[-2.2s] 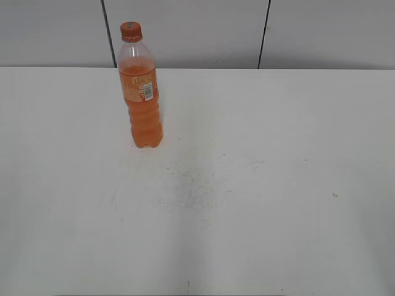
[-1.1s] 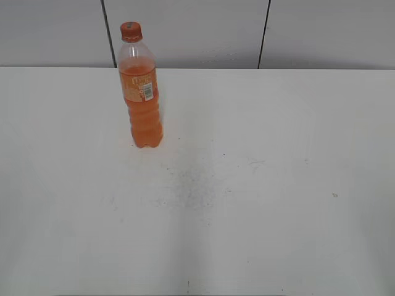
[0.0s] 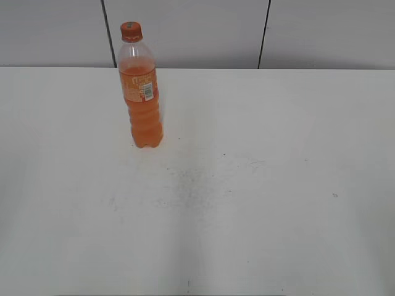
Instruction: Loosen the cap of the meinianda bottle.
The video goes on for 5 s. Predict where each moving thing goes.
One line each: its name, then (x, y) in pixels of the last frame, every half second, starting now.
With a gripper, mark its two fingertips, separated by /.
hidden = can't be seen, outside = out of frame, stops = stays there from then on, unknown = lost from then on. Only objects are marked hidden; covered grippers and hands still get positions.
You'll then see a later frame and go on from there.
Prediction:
orange soda bottle: (141, 91) (141, 91) (141, 91) (141, 91) (141, 91) (146, 91) (157, 92) (236, 83) (254, 101) (258, 105) (258, 105)
orange bottle cap: (131, 31) (131, 31) (131, 31) (131, 31) (131, 31) (137, 32) (151, 32) (239, 25) (263, 44) (267, 47) (267, 47)
robot's left gripper: outside outside outside (61, 70)/(70, 82) (130, 92)/(136, 106) (149, 95)/(155, 108) (164, 95)/(170, 107) (242, 90)/(251, 104) (261, 111)/(272, 125) stops
robot's right gripper: outside outside outside outside outside outside outside outside outside outside (291, 11)/(313, 7)

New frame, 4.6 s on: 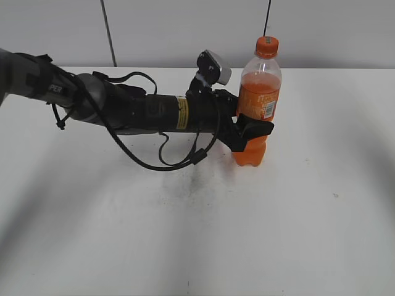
robot's right gripper: outside (272, 18)/(293, 14) (254, 50)/(276, 46) (259, 52)/(273, 47) (269, 56)/(269, 42) (265, 35)/(286, 15) (254, 38)/(284, 37) (259, 48)/(274, 46) (266, 52)/(267, 39) (262, 28)/(282, 8) (258, 32)/(284, 29)

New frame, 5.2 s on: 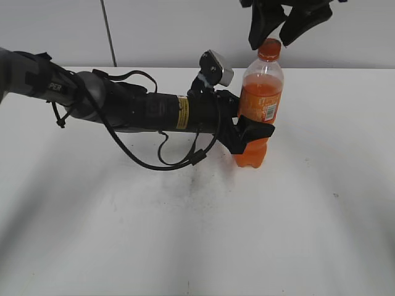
robot's right gripper: (254, 45)/(279, 42) (259, 47)/(273, 43) (265, 47)/(266, 40) (256, 29)/(285, 22) (263, 56)/(287, 52) (261, 48)/(278, 46) (260, 52)/(276, 50) (272, 60)/(273, 47) (265, 61)/(274, 38) (261, 51)/(292, 46) (260, 62)/(276, 60)

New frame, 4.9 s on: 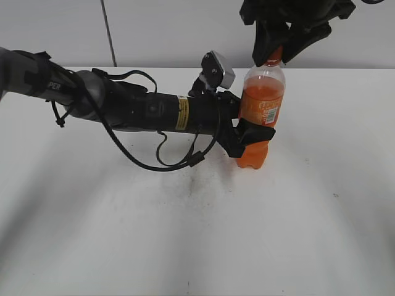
robot's right gripper: (257, 63)/(277, 60) (267, 67)/(272, 55) (271, 68)/(270, 53) (266, 51)/(285, 32) (259, 40)/(290, 39) (253, 56)/(276, 56) (261, 59)/(274, 53) (269, 62)/(268, 48) (271, 58)/(270, 33) (258, 31)/(287, 27) (255, 51)/(278, 49)

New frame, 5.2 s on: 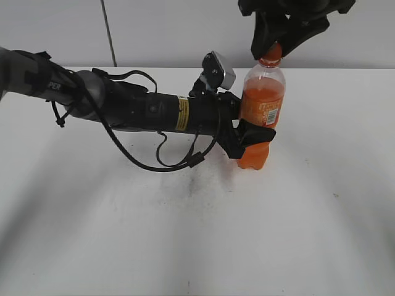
orange bottle cap: (270, 54) (272, 44) (274, 26) (327, 9) (370, 58) (348, 128) (335, 143) (332, 146) (329, 152) stops
robot's left gripper: (265, 117)/(274, 132) (265, 117)/(274, 132) (264, 118)/(274, 133) (265, 118)/(274, 134) (265, 118)/(274, 133) (265, 118)/(274, 133) (265, 117)/(274, 133) (264, 117)/(274, 133) (264, 117)/(274, 133) (252, 119)/(263, 143) (198, 114)/(203, 135)
robot's right gripper: (255, 55)/(275, 53) (262, 59)/(270, 50) (269, 59)/(267, 44) outside (375, 58)/(391, 56) (333, 135)/(346, 134) (324, 146)/(338, 145) (322, 152)/(335, 151) (315, 158)/(344, 155) (320, 146)/(350, 143) (330, 117)/(361, 111)

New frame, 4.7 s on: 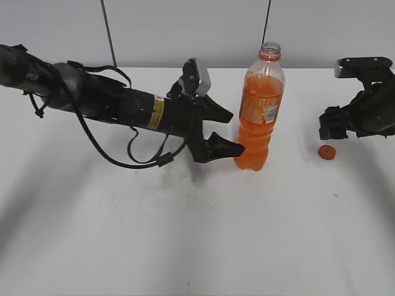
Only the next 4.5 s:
robot's left gripper: (236, 121)/(244, 144) (155, 72)/(170, 88) (12, 51)/(39, 68) outside/(12, 92) outside outside stops
robot's right gripper: (322, 139)/(353, 135) (335, 98)/(365, 87) (340, 57)/(371, 46) (373, 48)/outside outside outside outside stops

